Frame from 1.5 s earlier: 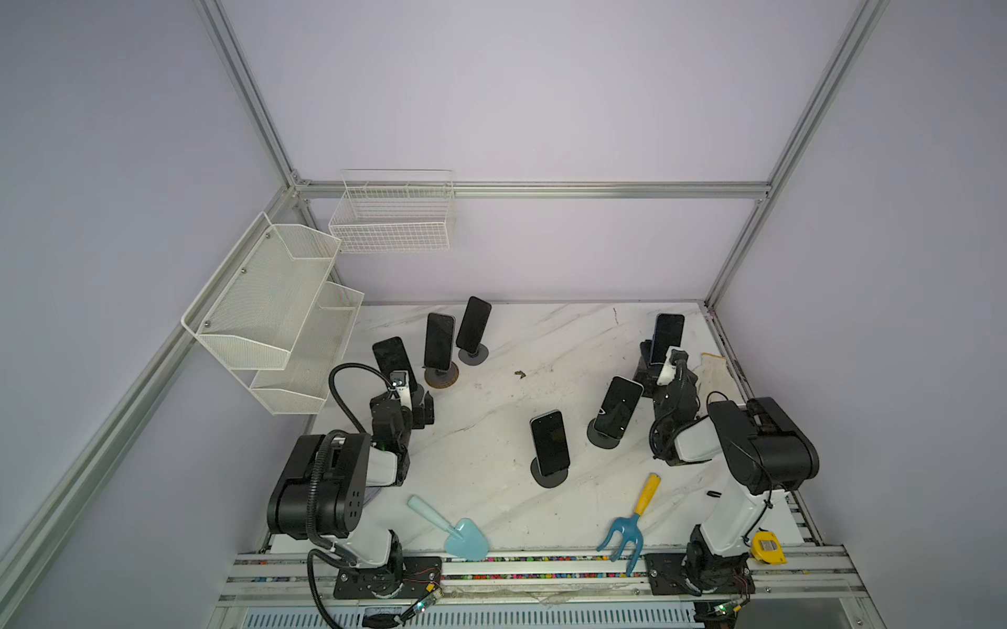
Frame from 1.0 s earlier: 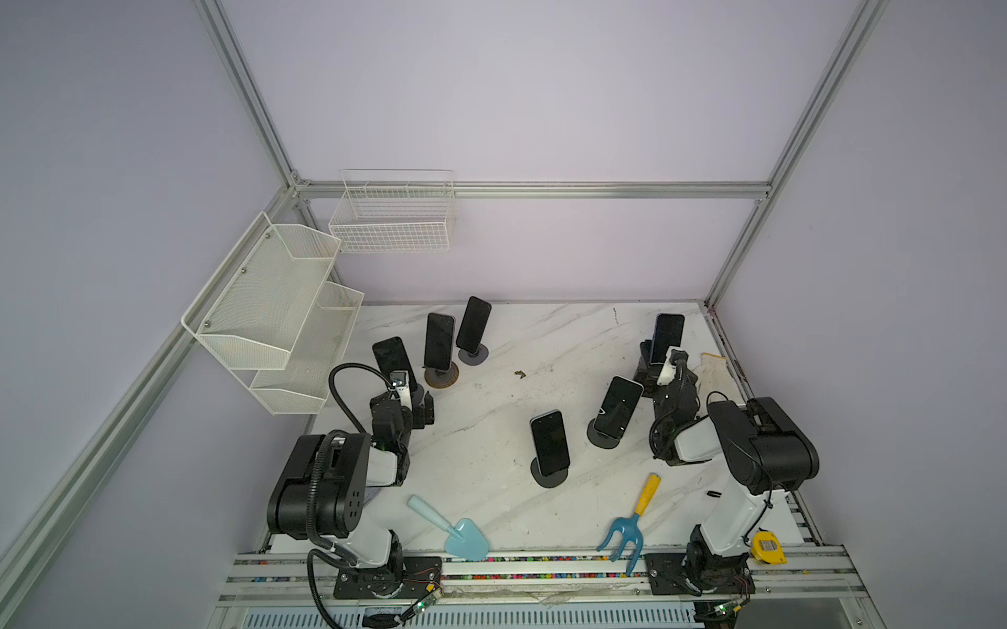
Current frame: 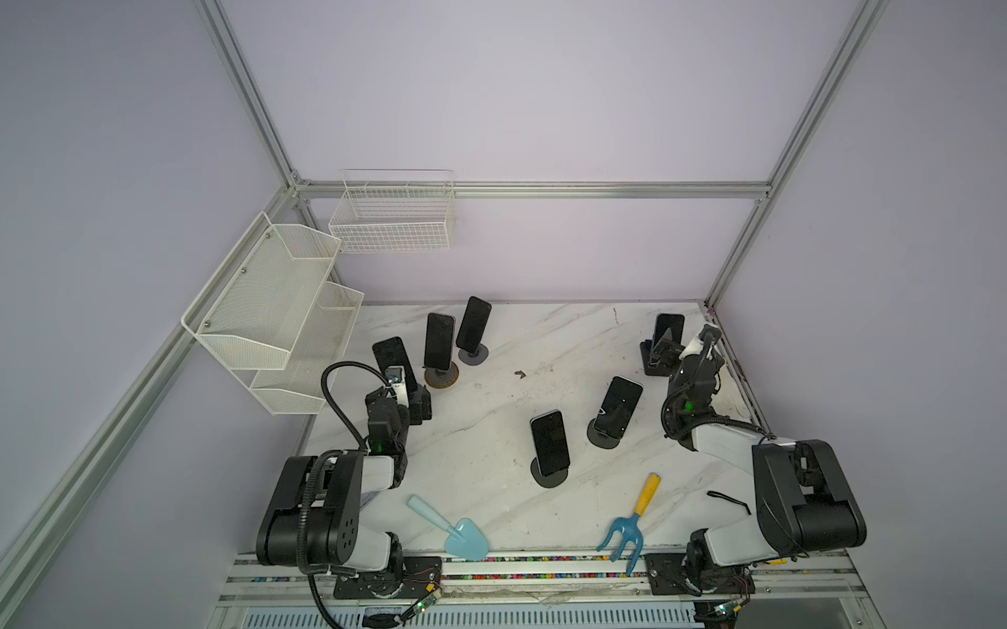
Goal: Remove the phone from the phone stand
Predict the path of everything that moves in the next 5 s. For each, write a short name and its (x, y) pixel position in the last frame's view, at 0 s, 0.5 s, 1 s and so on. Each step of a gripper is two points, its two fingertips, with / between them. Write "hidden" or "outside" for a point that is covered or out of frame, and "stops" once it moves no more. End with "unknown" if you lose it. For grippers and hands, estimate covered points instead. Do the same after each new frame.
black smartphone: (667, 338) (667, 338) (667, 338) (667, 338) (667, 338) (667, 338) (667, 337) (664, 322) (595, 318) (524, 343) (476, 400)
robot's right gripper: (669, 330)/(708, 345) (674, 313)/(714, 328) (661, 312)/(700, 321) (652, 319)/(689, 323) (651, 320)/(686, 321) (650, 326)/(677, 326) (649, 325)/(677, 325) (645, 305)/(672, 305) (575, 301)/(601, 295) (500, 330)/(525, 314) (448, 395)/(470, 373)

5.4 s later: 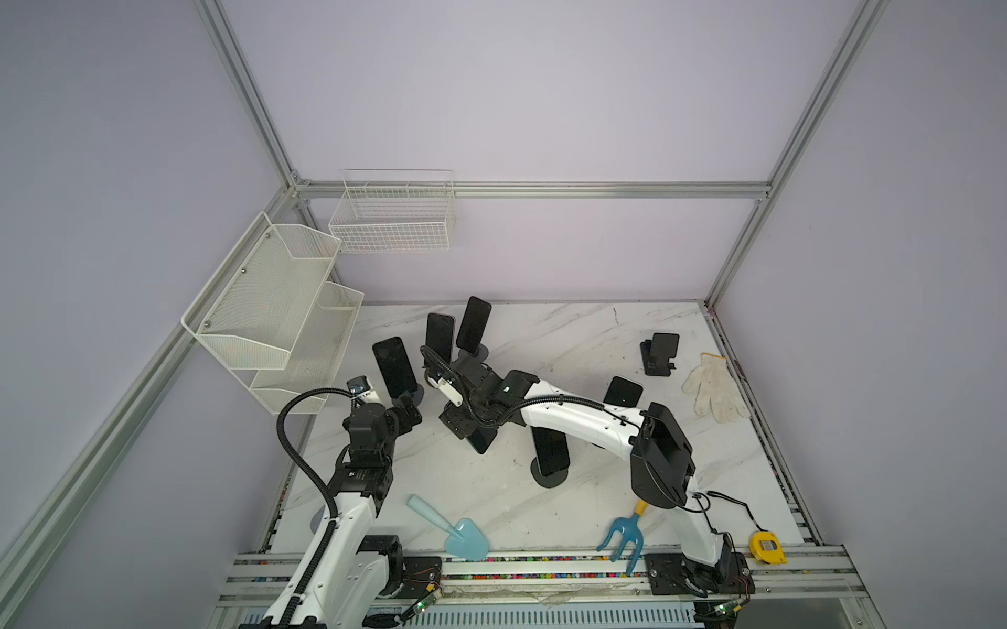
black smartphone: (472, 426) (505, 405) (534, 400) (553, 409) (559, 417) stops
robot's right gripper: (445, 423)/(466, 399) (475, 405)/(495, 384) (519, 387)/(542, 372) (531, 407)/(553, 393) (535, 414)/(558, 400) (530, 410)/(554, 399) (527, 410)/(551, 398) (526, 410)/(551, 398) (526, 410)/(551, 398) (527, 411)/(552, 399) (525, 366)/(558, 354)

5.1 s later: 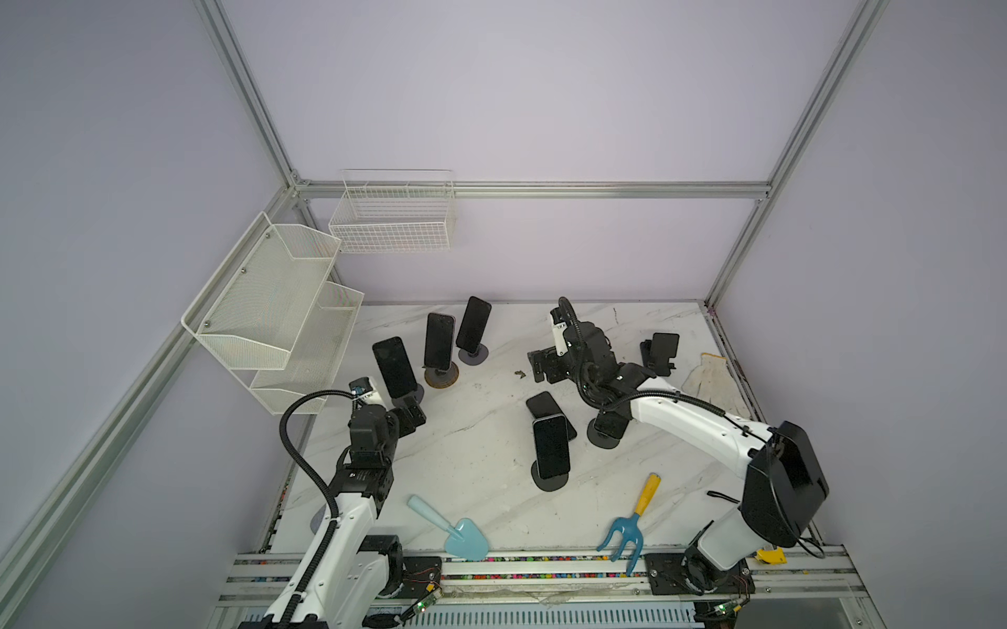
black smartphone: (551, 447) (551, 447) (551, 447) (551, 447) (551, 447) (550, 447) (547, 448) (538, 433) (528, 428) (519, 432) (510, 435)
robot's left gripper: (376, 410)/(413, 394) (390, 405)/(427, 393) (415, 410)/(454, 406) (409, 410)/(449, 405) (410, 411)/(449, 406) (411, 413)/(450, 408) (411, 412)/(450, 407) (414, 411)/(453, 406) (415, 404)/(454, 400) (404, 406)/(443, 398) (402, 409)/(441, 400)
robot's right gripper: (529, 355)/(565, 343) (550, 345)/(590, 342) (542, 391)/(584, 387) (531, 429)/(573, 424) (528, 442)/(569, 438) (525, 445)/(562, 440) (528, 444)/(561, 439) (526, 437)/(559, 429) (504, 402)/(538, 393) (494, 416)/(522, 404) (493, 432)/(519, 419)

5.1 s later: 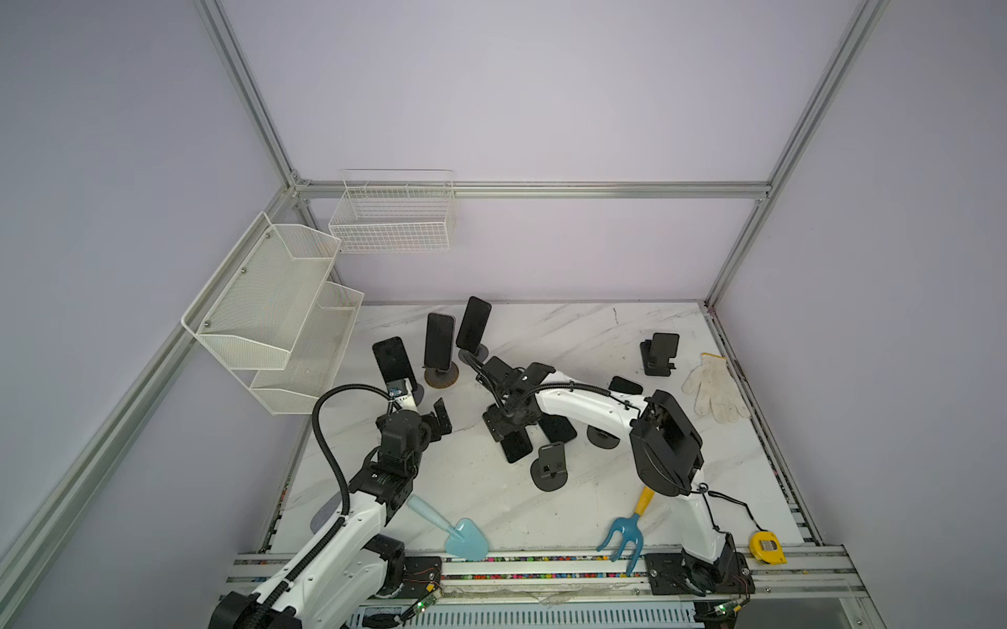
robot's right gripper: (493, 432)/(519, 419) (493, 436)/(519, 422) (494, 442)/(520, 428) (494, 442)/(518, 428) (494, 442)/(520, 427) (493, 442)/(519, 427) (485, 428)/(517, 414) (494, 407)/(533, 392) (523, 455)/(561, 439) (530, 466)/(563, 457) (537, 459)/(563, 454)

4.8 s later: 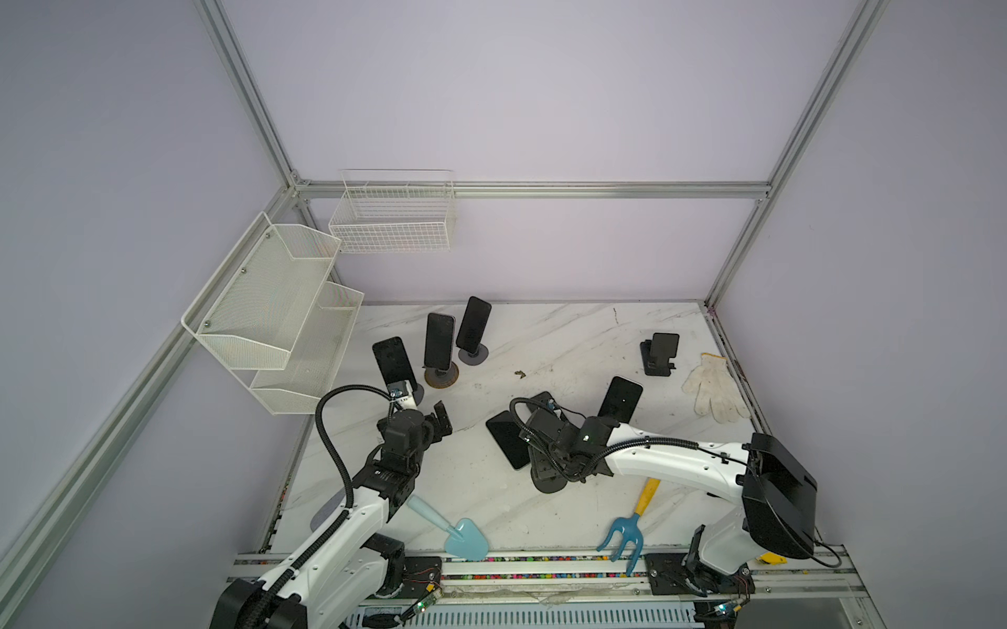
grey round-base phone stand: (549, 467) (549, 462) (543, 431) (560, 377) (587, 337) (617, 326) stops
robot's left gripper: (401, 414)/(441, 404) (401, 413)/(441, 404) (401, 413)/(441, 404) (402, 414)/(442, 404) (404, 416)/(443, 406) (405, 416)/(444, 406) (407, 417)/(446, 408) (412, 415)/(450, 407) (438, 413)/(473, 410) (495, 393)/(530, 404) (569, 396)/(605, 423)
robot's right gripper: (534, 461)/(563, 455) (540, 457)/(566, 452) (522, 425)/(548, 420) (535, 369)/(559, 365) (573, 330)/(595, 331) (617, 318)/(638, 322) (613, 317)/(636, 321) (613, 311)/(645, 317) (644, 301)/(678, 316) (673, 348)/(701, 373) (685, 365)/(703, 392)

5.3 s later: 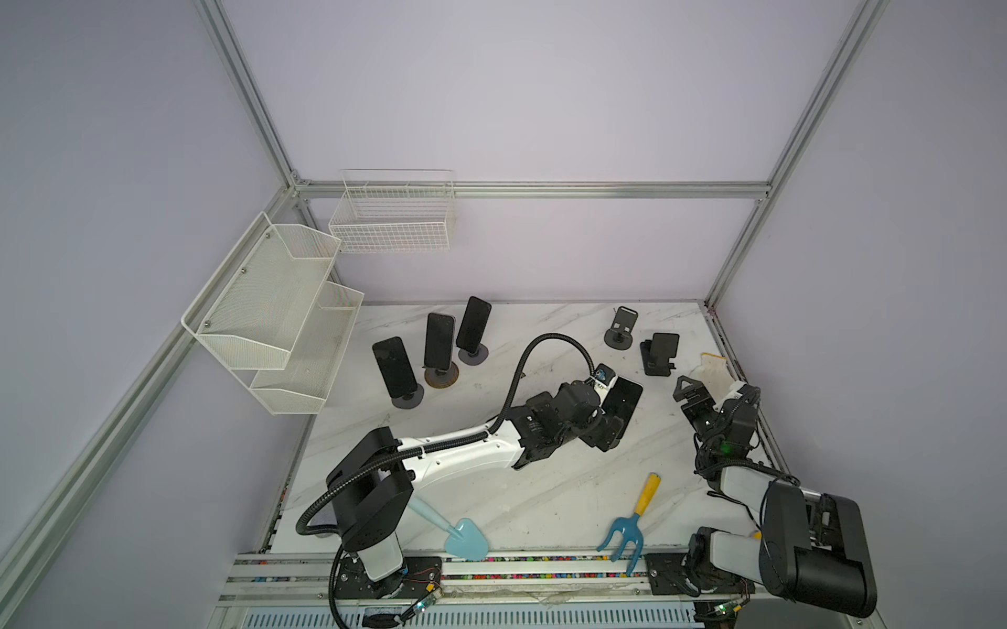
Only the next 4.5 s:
robot's left gripper: (585, 396)/(621, 421) (598, 399)/(635, 421) (607, 390)/(645, 409) (604, 391)/(642, 409) (606, 393)/(637, 407) (606, 394)/(633, 406) (603, 393)/(632, 406) (600, 391)/(633, 406) stops

